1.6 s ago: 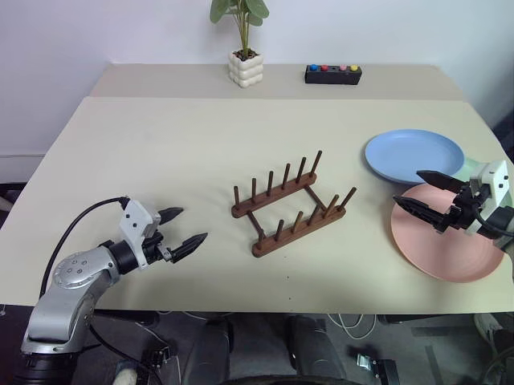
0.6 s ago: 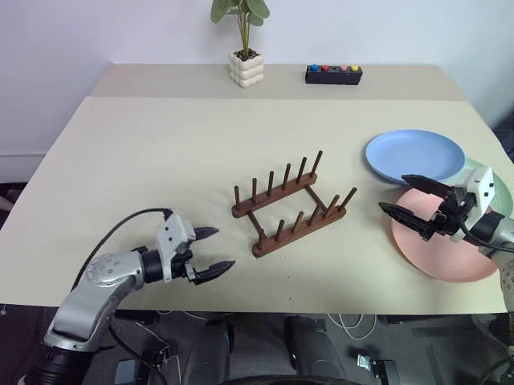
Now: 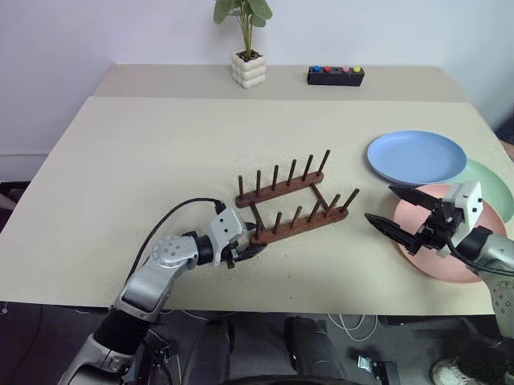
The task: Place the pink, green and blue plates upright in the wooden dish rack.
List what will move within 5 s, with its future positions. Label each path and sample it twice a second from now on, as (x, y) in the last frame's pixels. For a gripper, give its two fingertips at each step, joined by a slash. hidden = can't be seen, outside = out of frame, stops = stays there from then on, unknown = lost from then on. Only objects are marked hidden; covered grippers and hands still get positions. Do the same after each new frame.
wooden dish rack: (295, 201) (308, 193) (319, 187) (323, 188) (323, 187) (322, 182) (320, 176) (319, 170) stops
left gripper: (258, 225)/(267, 245) (265, 214)/(273, 230) (271, 202)/(277, 219) (270, 201)/(273, 226) (267, 234)/(268, 239) (271, 219)/(273, 223) (275, 204)/(278, 207) (276, 204)/(278, 206) (285, 218)/(286, 221) (303, 237)/(304, 240) (306, 241)/(307, 244)
right gripper: (365, 213)/(389, 186) (369, 210)/(396, 185) (374, 207)/(404, 185) (379, 213)/(405, 194) (370, 230)/(373, 226) (359, 219)/(362, 216) (348, 207)/(352, 205) (353, 207)/(359, 201) (377, 224)/(390, 205) (391, 262)/(420, 237) (398, 267)/(424, 249)

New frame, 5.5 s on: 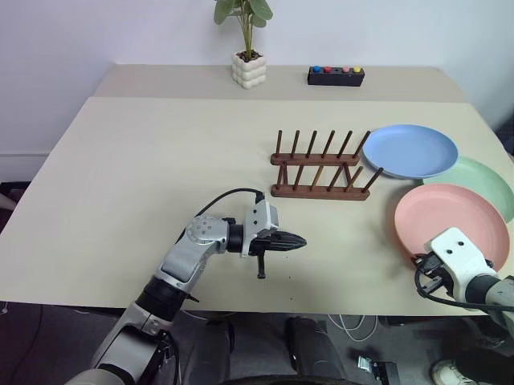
pink plate: (451, 231) (468, 166) (443, 57) (384, 95) (378, 112) (375, 130) (376, 142) stops
green plate: (470, 192) hidden (470, 190) (470, 190) (470, 190) (470, 190) (472, 192) (472, 192) (469, 190) (474, 196) (491, 171)
blue plate: (410, 151) (410, 151) (410, 151) (410, 151) (410, 151) (410, 151) (410, 151) (410, 151) (410, 151) (407, 151) (401, 156)
left gripper: (306, 241)/(307, 244) (305, 239)/(306, 242) (299, 228)/(300, 231) (288, 217)/(289, 220) (283, 217)/(284, 220) (282, 217)/(283, 221) (282, 217)/(283, 221) (284, 218)/(285, 221) (286, 220)/(287, 223) (289, 220)/(289, 223) (291, 221)/(292, 224)
right gripper: (411, 258)/(416, 255) (432, 199)/(438, 195) (416, 96)/(428, 90) (394, 109)/(408, 105) (391, 116)/(403, 114) (391, 115)/(403, 112) (426, 99)/(449, 92) (445, 124)/(470, 114) (440, 180)/(454, 173) (443, 214)/(450, 208) (462, 194)/(473, 189)

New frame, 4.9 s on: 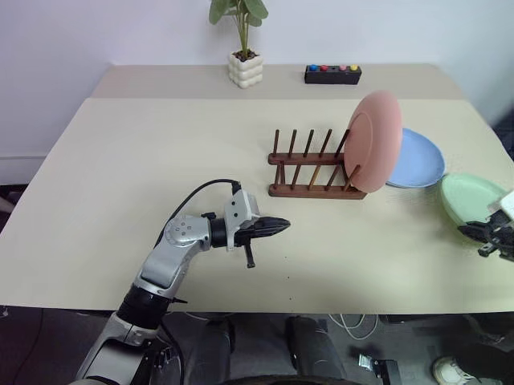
green plate: (486, 209) (511, 16) (336, 28) (332, 80) (332, 109) (332, 120) (332, 130) (331, 137) (327, 138) stops
left gripper: (290, 221)/(291, 225) (296, 218)/(297, 221) (279, 206)/(280, 210) (259, 198)/(260, 201) (259, 199)/(260, 202) (260, 199)/(261, 202) (260, 199)/(261, 202) (263, 201)/(263, 205) (268, 208)/(269, 211) (271, 212)/(272, 215) (270, 213)/(271, 217)
right gripper: (457, 228)/(466, 223) (484, 59)/(503, 52) (336, 65)/(359, 55) (336, 86)/(354, 85) (335, 102)/(351, 102) (335, 102)/(353, 101) (336, 102)/(355, 100) (355, 121)/(378, 109) (396, 174)/(420, 147) (398, 193)/(416, 169) (389, 181)/(396, 177)

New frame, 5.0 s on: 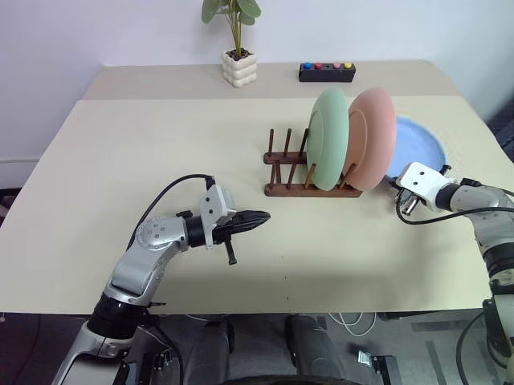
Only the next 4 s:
blue plate: (401, 148) (504, 52) (330, 12) (316, 50) (301, 88) (291, 117) (287, 137) stops
left gripper: (270, 213)/(271, 217) (271, 214)/(271, 217) (265, 212)/(266, 215) (257, 208)/(258, 211) (250, 204)/(251, 207) (245, 201)/(247, 204) (246, 201)/(247, 204) (247, 201)/(248, 204) (243, 204)/(245, 207)
right gripper: (389, 181)/(396, 177) (466, 100)/(472, 95) (315, 69)/(328, 59) (305, 86)/(320, 80) (296, 104)/(312, 101) (288, 114)/(306, 114) (282, 110)/(306, 101) (314, 121)/(347, 85) (405, 206)/(435, 176)

